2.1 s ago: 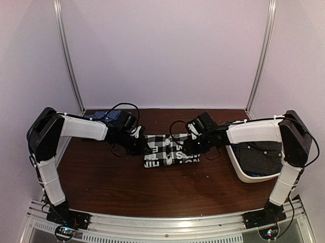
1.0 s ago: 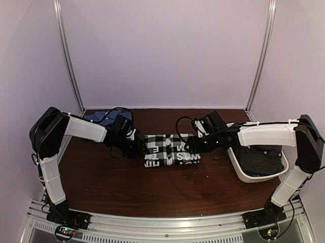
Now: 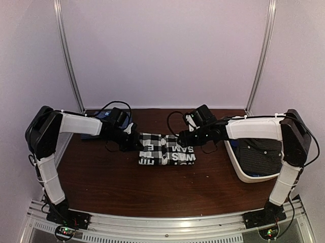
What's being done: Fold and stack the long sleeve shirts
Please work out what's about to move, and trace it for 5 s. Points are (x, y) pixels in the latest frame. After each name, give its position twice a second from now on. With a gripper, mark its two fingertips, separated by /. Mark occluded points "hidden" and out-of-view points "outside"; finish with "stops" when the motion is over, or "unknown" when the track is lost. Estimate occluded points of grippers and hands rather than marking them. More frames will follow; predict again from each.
black and white plaid shirt: (167, 149) (147, 146) (130, 133) (134, 137) (146, 149) (152, 156) (152, 156) (157, 156) (167, 155) (176, 154) (176, 154)
robot's left gripper: (143, 149)/(143, 149) (124, 140)/(124, 140) (128, 116)/(128, 116) (142, 124)/(142, 124) (160, 140)/(162, 140) (151, 139)/(159, 137) (127, 144)/(134, 143) (125, 156)/(130, 155) (140, 165)/(146, 164) (117, 146)/(123, 142) (105, 142)/(109, 136)
robot's right gripper: (178, 142)/(188, 141) (162, 149)/(168, 148) (131, 150)/(136, 150) (135, 156)/(141, 156) (171, 152)/(181, 152) (179, 156)/(191, 157) (177, 157)/(186, 159) (180, 155)/(183, 156) (198, 146)/(199, 147) (199, 144)/(205, 145) (199, 135)/(207, 136)

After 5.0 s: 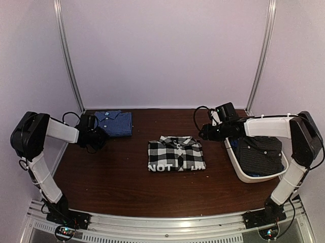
black and white plaid shirt: (176, 154) (176, 154) (176, 154) (176, 154) (176, 154) (176, 154) (176, 154) (176, 154) (176, 154) (177, 154) (167, 148)
blue checked shirt: (107, 125) (107, 125) (107, 124) (106, 134) (107, 147) (107, 151) stops
robot's left gripper: (105, 142)/(109, 136) (105, 138)/(107, 134) (106, 134)/(106, 134) (102, 146)/(102, 145) (103, 163)/(103, 162) (103, 172)/(107, 168) (121, 150)/(129, 147) (142, 157)/(150, 154) (148, 158)/(155, 156) (156, 156)/(157, 156) (148, 145)/(149, 145)
robot's right gripper: (199, 135)/(207, 136) (199, 136)/(208, 137) (199, 136)/(207, 137) (196, 139)/(204, 140) (193, 141)/(201, 141) (192, 142)/(201, 142) (194, 148)/(205, 148) (196, 154)/(207, 154) (194, 154)/(205, 154) (196, 155)/(197, 155) (184, 142)/(184, 142)

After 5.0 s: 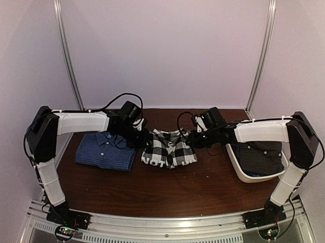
black and white plaid shirt: (169, 149) (127, 138) (104, 140) (105, 147) (106, 148) (106, 148) (106, 148) (106, 148) (89, 149) (80, 152) (79, 153)
blue checked shirt: (107, 151) (107, 151) (107, 151) (107, 151) (107, 151) (107, 151) (107, 151) (107, 151) (91, 152) (82, 156) (81, 156)
robot's left gripper: (150, 147)/(151, 147) (112, 135)/(113, 135) (90, 135)/(91, 134) (86, 145)/(88, 144) (77, 145)/(86, 141) (98, 132)/(114, 128) (136, 147)/(152, 145) (139, 149)/(154, 147) (120, 148)/(135, 144) (109, 152)/(124, 149) (116, 143)/(133, 141)
robot's right gripper: (186, 143)/(186, 144) (149, 134)/(149, 134) (121, 137)/(121, 137) (123, 147)/(126, 148) (126, 143)/(136, 145) (141, 124)/(157, 126) (172, 123)/(189, 125) (179, 122)/(196, 125) (180, 123)/(197, 125) (179, 123)/(197, 126) (180, 125)/(198, 127)

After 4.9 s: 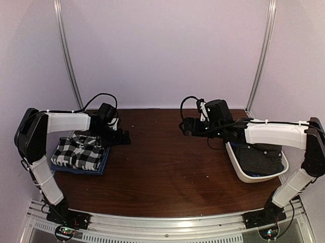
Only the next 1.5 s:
robot's left gripper: (115, 145)/(131, 143) (134, 123)/(150, 123) (130, 105)/(147, 104) (129, 108)/(146, 107)
robot's right gripper: (180, 125)/(198, 127) (185, 119)/(204, 121) (197, 102)/(216, 105) (197, 104)/(216, 107)

